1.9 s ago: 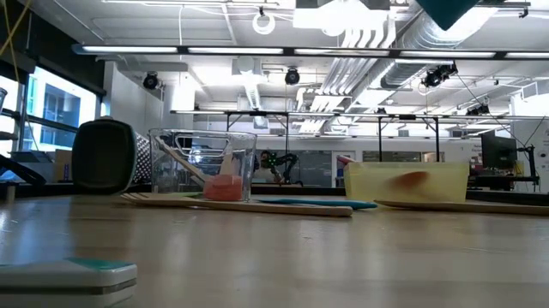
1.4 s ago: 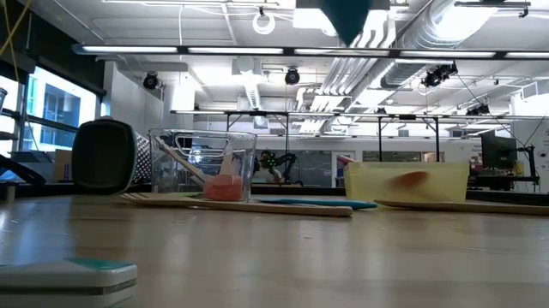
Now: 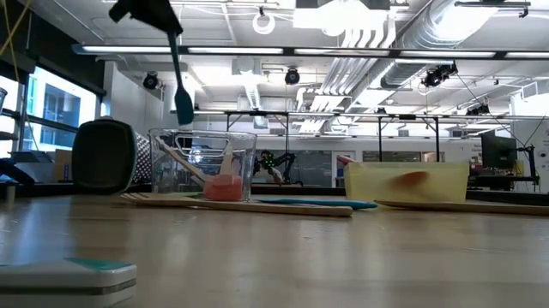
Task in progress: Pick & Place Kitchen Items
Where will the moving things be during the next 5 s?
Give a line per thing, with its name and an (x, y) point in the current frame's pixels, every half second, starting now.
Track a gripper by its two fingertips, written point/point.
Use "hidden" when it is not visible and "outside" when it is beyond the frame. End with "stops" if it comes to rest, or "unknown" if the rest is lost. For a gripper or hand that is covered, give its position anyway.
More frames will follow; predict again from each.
teal silicone spatula: (179, 80) (180, 113) (181, 146) (185, 167) (192, 172) (199, 178) stops
robot's left gripper: (180, 33)/(182, 31) (193, 72)/(196, 70) (201, 109)/(204, 108) (197, 129)/(208, 123) (207, 97)/(217, 82) outside outside outside outside outside outside

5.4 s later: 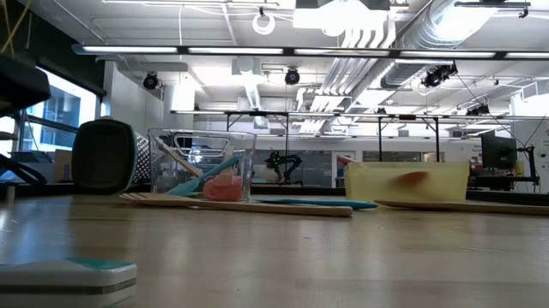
flat white and teal utensil: (67, 283) (70, 282) (77, 286) (81, 285) (94, 118) hidden hidden hidden hidden hidden hidden

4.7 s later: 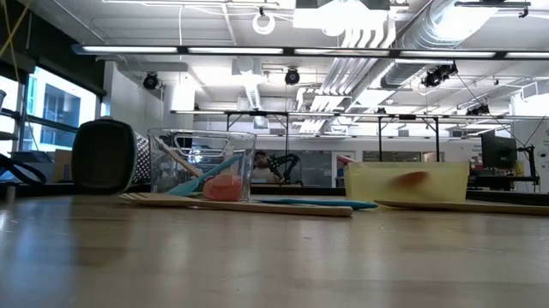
wooden fork: (233, 205) (233, 205) (233, 205) (233, 205) (233, 205) (233, 205) (233, 205) (233, 205) (233, 205) (233, 205) (232, 192)
robot's left gripper: outside outside outside outside outside outside (139, 40)/(141, 37) (145, 128)/(145, 128) (153, 164)/(153, 164) (151, 174)/(151, 174) (130, 192)/(130, 192)

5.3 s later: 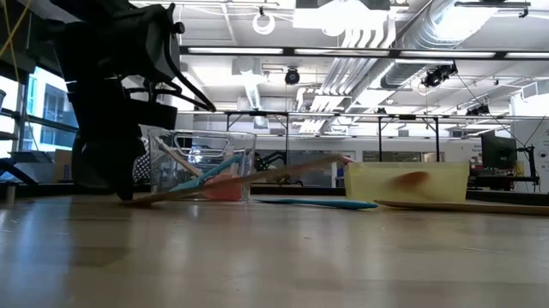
wooden fork: (232, 182) (232, 183) (232, 183) (231, 183) (226, 181) (223, 180) (224, 181) (258, 135) hidden hidden (390, 76)
robot's left gripper: (127, 199)/(127, 199) (126, 199)/(126, 199) (126, 200)/(126, 200) (127, 200)/(127, 200) (126, 201)/(126, 201) (125, 201)/(125, 201) (130, 197)/(130, 197) (195, 95)/(195, 95) outside outside outside
robot's right gripper: outside outside (333, 167)/(324, 137) (311, 177)/(303, 139) (303, 189)/(298, 158) (305, 181)/(305, 178) (316, 187)/(315, 185) (374, 175)/(374, 173) (478, 65)/(478, 64) outside (396, 41)/(396, 41)

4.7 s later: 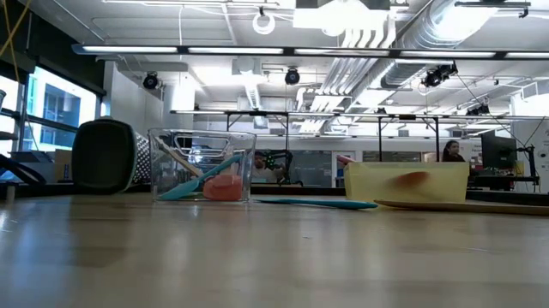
wooden fork: hidden (390, 76) (393, 141) (394, 152) (393, 160) (390, 166) (388, 171) stops
robot's left gripper: outside outside outside outside outside outside outside outside outside outside (358, 11)/(358, 11)
robot's right gripper: outside (425, 84)/(426, 84) (430, 155)/(430, 155) (425, 168)/(425, 168) (429, 177)/(431, 176) (418, 181)/(429, 180) (411, 181)/(430, 177) (400, 138)/(417, 142) outside/(438, 39) outside outside

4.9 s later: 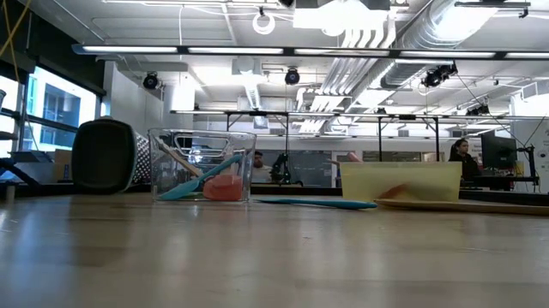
wooden spoon: (463, 207) (463, 207) (463, 207) (463, 207) (463, 207) (460, 207) (451, 211) (445, 216) (440, 220) (435, 222) (435, 222)
slim blue plastic utensil: (317, 204) (317, 204) (317, 204) (317, 204) (317, 204) (317, 204) (310, 204) (305, 204) stops
robot's left gripper: outside (358, 83)/(359, 82) (367, 106)/(368, 106) (371, 98)/(371, 98) (368, 101)/(368, 101) (369, 100)/(369, 100) (363, 107)/(363, 107) (346, 120)/(346, 120) (353, 127)/(353, 127) (349, 194)/(349, 194) (344, 199)/(344, 199)
robot's right gripper: outside outside (481, 114)/(481, 114) (473, 141)/(473, 141) (428, 160)/(428, 160) (426, 203)/(426, 203) (419, 222)/(419, 222) (448, 233)/(448, 233) (419, 218)/(419, 218) (396, 208)/(396, 208) (384, 194)/(384, 194)

